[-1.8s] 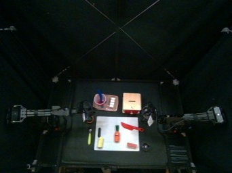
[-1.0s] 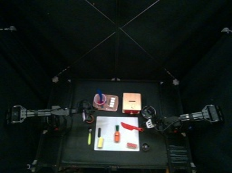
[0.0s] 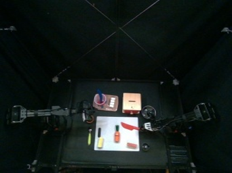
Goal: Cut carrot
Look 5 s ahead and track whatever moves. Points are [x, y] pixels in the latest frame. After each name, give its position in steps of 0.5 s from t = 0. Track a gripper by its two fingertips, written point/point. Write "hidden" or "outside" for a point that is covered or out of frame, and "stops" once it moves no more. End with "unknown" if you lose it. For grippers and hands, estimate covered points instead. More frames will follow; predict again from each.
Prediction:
red plastic knife: [132, 127] [131, 127] [130, 128] [130, 129] [129, 125] [128, 123] [127, 121] [127, 121] [127, 121] [127, 122] [125, 126]
left gripper: [94, 112]/[92, 119] [93, 112]/[92, 119] [93, 112]/[92, 120] [93, 112]/[92, 120] [99, 113]/[98, 116] [107, 116]/[107, 119] [115, 119]/[116, 122] [119, 121]/[119, 123] [119, 122]/[119, 124] [118, 123]/[118, 125] [116, 125]/[116, 127]
right gripper: [139, 131]/[140, 127] [139, 131]/[140, 128] [139, 131]/[139, 129] [141, 130]/[141, 128] [141, 125]/[141, 123] [140, 123]/[140, 121] [140, 121]/[140, 119] [139, 120]/[139, 118] [139, 121]/[139, 118] [140, 123]/[139, 119] [137, 127]/[138, 120]

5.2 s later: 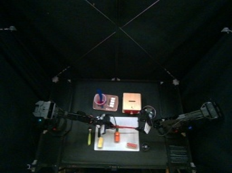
red plastic knife: [124, 127] [123, 129] [123, 129] [123, 129] [121, 131] [120, 134] [121, 135] [121, 134] [120, 134] [119, 134] [122, 132]
left gripper: [114, 126]/[114, 128] [115, 127]/[115, 129] [115, 127]/[114, 129] [115, 127]/[114, 129] [114, 130]/[114, 131] [114, 133]/[113, 135] [114, 134]/[113, 136] [114, 134]/[113, 135] [113, 134]/[113, 135] [112, 133]/[112, 135] [113, 131]/[112, 134]
right gripper: [135, 129]/[137, 121] [130, 132]/[132, 123] [130, 131]/[131, 126] [130, 131]/[131, 129] [129, 132]/[129, 130] [128, 134]/[128, 132] [129, 135]/[129, 134] [128, 135]/[128, 133] [128, 134]/[128, 133] [127, 135]/[127, 133] [129, 134]/[129, 132]

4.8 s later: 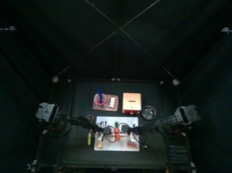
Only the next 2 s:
red plastic knife: [119, 134] [125, 130] [131, 127] [136, 126] [140, 125]
left gripper: [112, 133]/[112, 135] [113, 129]/[113, 134] [114, 125]/[113, 133] [111, 123]/[110, 131] [109, 122]/[108, 129]
right gripper: [127, 135]/[127, 133] [133, 132]/[133, 131] [139, 130]/[139, 129] [143, 132]/[144, 130] [146, 133]/[148, 131]

